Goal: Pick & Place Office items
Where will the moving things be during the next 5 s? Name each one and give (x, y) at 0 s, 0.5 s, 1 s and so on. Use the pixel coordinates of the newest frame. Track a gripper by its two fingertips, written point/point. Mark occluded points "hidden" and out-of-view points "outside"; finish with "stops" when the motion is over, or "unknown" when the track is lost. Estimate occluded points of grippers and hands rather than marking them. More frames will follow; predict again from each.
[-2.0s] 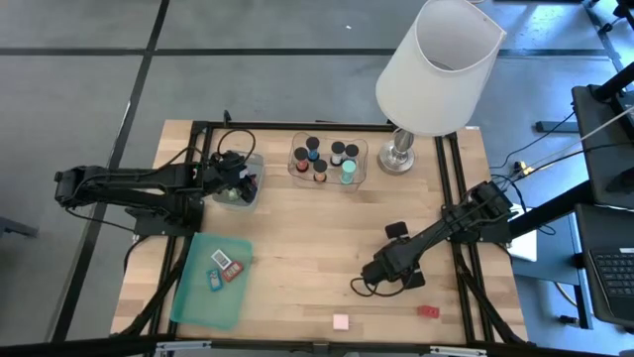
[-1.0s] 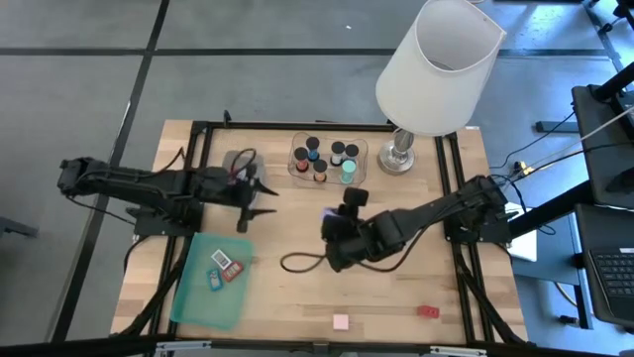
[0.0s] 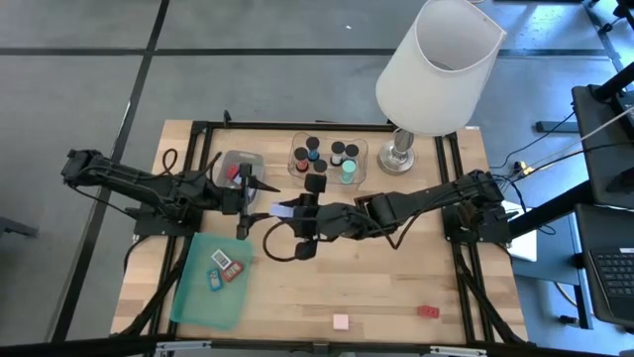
lavender block: (282, 210) (281, 205) (280, 206) (269, 186) (257, 167) (250, 166) (247, 169) (254, 172) stops
robot's left gripper: (281, 192)/(279, 214) (280, 197)/(278, 213) (279, 201)/(278, 211) (281, 195)/(280, 205) (255, 164)/(259, 170) (244, 168)/(249, 173) (241, 165)/(247, 171) (247, 159)/(255, 168) (252, 165)/(259, 174) stops
robot's right gripper: (278, 213)/(280, 202) (277, 209)/(279, 197) (277, 209)/(279, 198) (284, 210)/(290, 185) (343, 212)/(354, 188) (363, 253)/(370, 231) (382, 267)/(393, 249) (390, 286)/(404, 266) (410, 310)/(422, 291) (422, 317)/(431, 296) (429, 326)/(432, 311)

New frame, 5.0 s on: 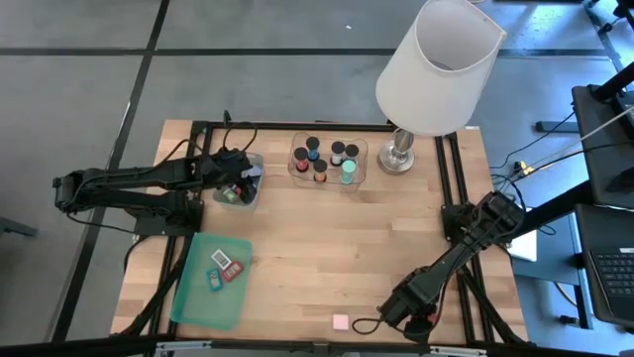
red block: (428, 311) (388, 278) (348, 244) (317, 221) (292, 206) (287, 205) (286, 207) (280, 170) (252, 169) (246, 174) (246, 175)
robot's left gripper: (253, 168)/(260, 177) (257, 165)/(263, 175) (276, 191)/(273, 204) (281, 204)/(273, 223) (288, 191)/(284, 213) (288, 199)/(286, 209) (288, 202)/(286, 211) (279, 168)/(283, 176) (250, 170)/(255, 174) (242, 173)/(248, 177) (242, 175)/(249, 179)
robot's right gripper: (429, 326)/(432, 311) (423, 320)/(425, 312) (355, 268)/(358, 258) (310, 218)/(313, 208) (288, 206)/(291, 195) (287, 207)/(290, 197) (287, 213)/(292, 194) (320, 234)/(328, 210) (334, 261)/(341, 237) (339, 286)/(342, 261) (339, 309)/(341, 283)

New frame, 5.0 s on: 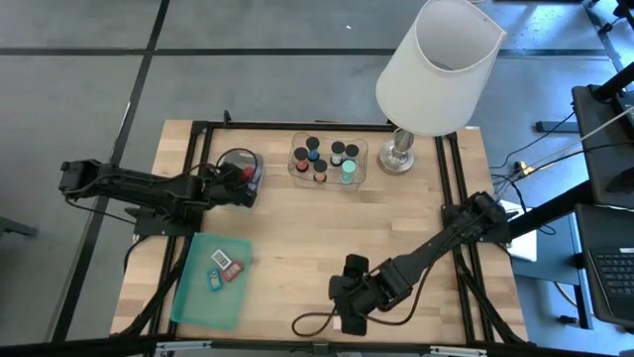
pale pink block: (341, 321) hidden hidden hidden hidden hidden hidden hidden (291, 191) stops
robot's left gripper: (242, 175)/(249, 179) (242, 170)/(252, 176) (255, 176)/(265, 184) (256, 178)/(265, 186) (271, 183)/(277, 192) (285, 196)/(286, 204) (288, 197)/(287, 207) (293, 192)/(293, 203) (293, 189)/(294, 198) stops
robot's right gripper: (339, 309)/(341, 283) (340, 323)/(343, 298) (336, 330)/(338, 306) (340, 329)/(338, 308) (339, 315)/(338, 301) (314, 245)/(319, 231) (291, 204)/(297, 190) (288, 194)/(293, 181) (288, 198)/(292, 184) (289, 196)/(293, 183) (287, 205)/(294, 181)

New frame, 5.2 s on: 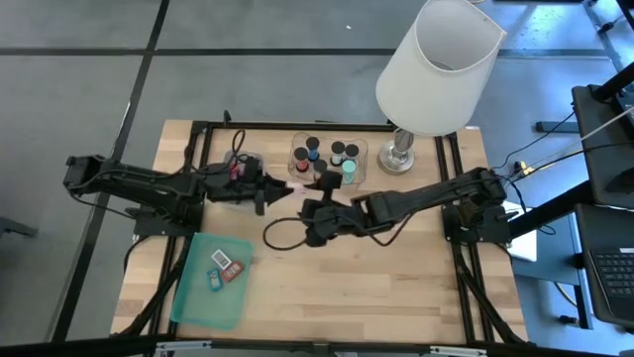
pale pink block: (295, 188) (261, 159) hidden hidden hidden (253, 179) stops
robot's left gripper: (293, 186)/(294, 191) (263, 159)/(269, 163) (243, 166)/(249, 169) (237, 165)/(243, 168) (236, 165)/(246, 170) (249, 156)/(258, 163) (255, 165)/(259, 176) (252, 170)/(256, 180) (235, 170)/(237, 180) (243, 178)/(242, 189) (248, 180)/(248, 191)
robot's right gripper: (298, 210)/(304, 184) (347, 230)/(357, 207) (351, 237)/(361, 213) (347, 228)/(359, 205) (345, 228)/(358, 204) (350, 242)/(360, 217) (352, 248)/(364, 224) (357, 267)/(365, 241) (360, 263)/(370, 239) (364, 265)/(369, 240) (374, 260)/(372, 236)

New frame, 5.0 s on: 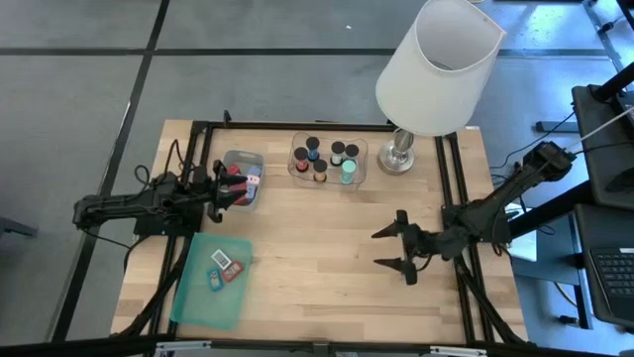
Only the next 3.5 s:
robot's left gripper: (248, 180)/(248, 191) (248, 176)/(248, 187) (248, 176)/(249, 187) (245, 169)/(248, 180) (233, 150)/(241, 159) stops
robot's right gripper: (373, 261)/(371, 237) (389, 249)/(383, 227) (396, 240)/(390, 216) (396, 221)/(393, 199) (395, 182)/(404, 167) (400, 171)/(413, 158) stops

